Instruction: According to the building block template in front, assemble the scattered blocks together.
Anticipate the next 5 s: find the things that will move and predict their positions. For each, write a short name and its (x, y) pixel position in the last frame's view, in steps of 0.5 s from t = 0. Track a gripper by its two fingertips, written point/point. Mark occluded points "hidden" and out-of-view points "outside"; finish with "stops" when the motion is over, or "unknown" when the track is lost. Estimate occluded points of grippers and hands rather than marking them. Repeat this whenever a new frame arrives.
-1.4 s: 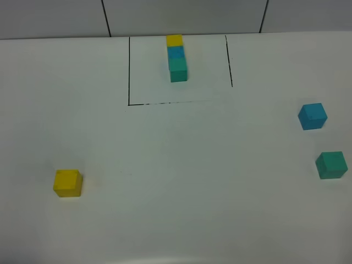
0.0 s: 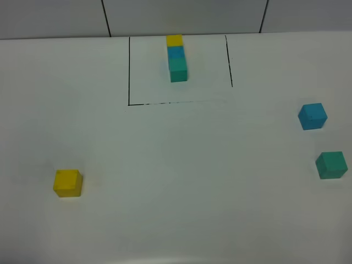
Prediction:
yellow cube: (68, 183) (68, 183) (68, 183) (68, 183) (68, 183) (68, 183) (68, 183) (83, 166) (102, 143) hidden hidden
left gripper: outside outside (40, 147)/(0, 151) (50, 153)/(5, 156) (67, 164)/(13, 164) (79, 175)/(25, 176) (85, 188)/(37, 189) (96, 175)/(61, 170) (109, 153)/(88, 141) (145, 140)/(137, 124) (169, 139)/(167, 122)

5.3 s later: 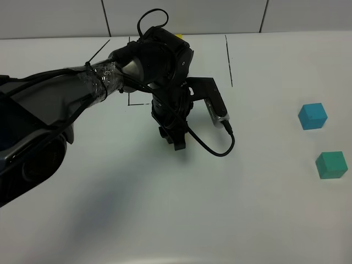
left gripper: (171, 142)/(170, 125) (174, 140)/(173, 123) (177, 140)/(176, 123) (177, 145)/(175, 121) (175, 149)/(173, 111) (168, 124)/(158, 89) (119, 95)/(88, 66) (43, 108)/(17, 98) (7, 160)/(0, 162) outside outside

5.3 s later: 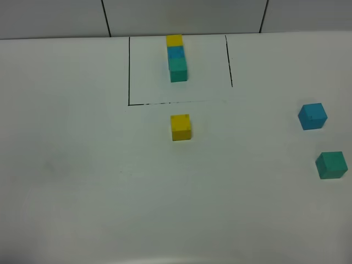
blue cube: (312, 116) (312, 116) (312, 116) (312, 116) (312, 116) (312, 116) (312, 116) (310, 116) (302, 117) (295, 117) (262, 119)
right gripper: outside outside outside outside (338, 152)/(351, 147) (327, 143)/(350, 137) (312, 130)/(347, 122) (299, 121)/(340, 111) (296, 124)/(323, 114) (292, 127)/(306, 116) (264, 129)/(268, 115)

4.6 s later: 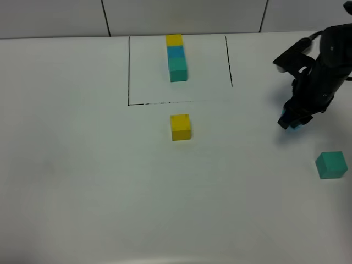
blue cube: (294, 117) (258, 120) (228, 121) (214, 123) (206, 125) (202, 126) (200, 126) stops
right gripper: (291, 127)/(304, 117) (260, 129)/(264, 115) (233, 131)/(232, 114) (219, 133)/(217, 115) (211, 135)/(209, 118) (207, 136)/(205, 119) (205, 136)/(204, 119) (204, 137)/(203, 120) (204, 137)/(203, 119) (207, 149)/(206, 112) (222, 138)/(221, 101)

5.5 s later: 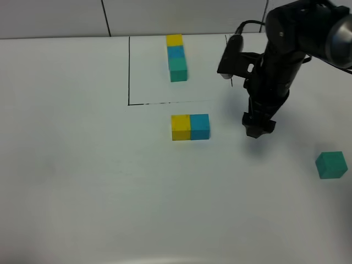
green cube: (332, 165) (332, 165) (332, 165) (332, 165) (332, 165) (331, 165) (325, 158) (313, 145) (293, 136) (267, 128) (254, 123)
right gripper: (254, 136)/(262, 101) (288, 137)/(315, 111) (310, 156)/(351, 140) (312, 159)/(351, 151) (316, 170)/(351, 164) (316, 176)/(351, 172) (322, 169)/(340, 161) (314, 157)/(325, 143) (298, 147)/(301, 128) (274, 138)/(273, 121) (261, 133)/(259, 116)

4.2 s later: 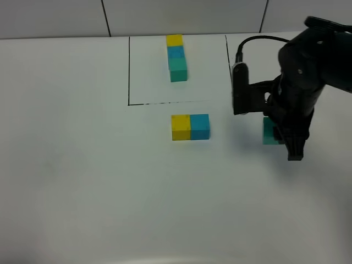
green cube: (274, 131) (261, 126) (247, 121) (237, 121) (232, 125) (228, 126) (226, 128) (224, 127) (221, 127) stops
right gripper: (281, 141)/(281, 123) (268, 136)/(266, 118) (255, 130)/(252, 113) (245, 129)/(242, 112) (240, 132)/(237, 115) (236, 133)/(233, 117) (235, 135)/(232, 119) (233, 135)/(230, 119) (228, 135)/(226, 118) (225, 135)/(224, 118) (225, 135)/(224, 118)

